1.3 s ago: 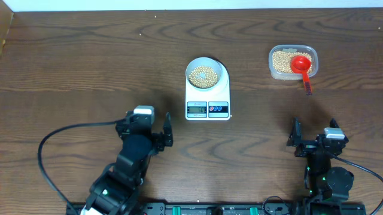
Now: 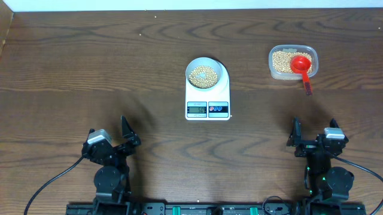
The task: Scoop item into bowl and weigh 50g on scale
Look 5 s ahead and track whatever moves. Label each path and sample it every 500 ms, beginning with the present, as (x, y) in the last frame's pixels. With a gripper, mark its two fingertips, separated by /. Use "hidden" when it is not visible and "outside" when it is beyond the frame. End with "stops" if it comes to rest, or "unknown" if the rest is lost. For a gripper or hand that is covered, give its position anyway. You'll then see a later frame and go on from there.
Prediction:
robot's left gripper: (94, 128)/(123, 117) (93, 127)/(122, 116) (95, 121)/(125, 112) (112, 120)/(144, 121) stops

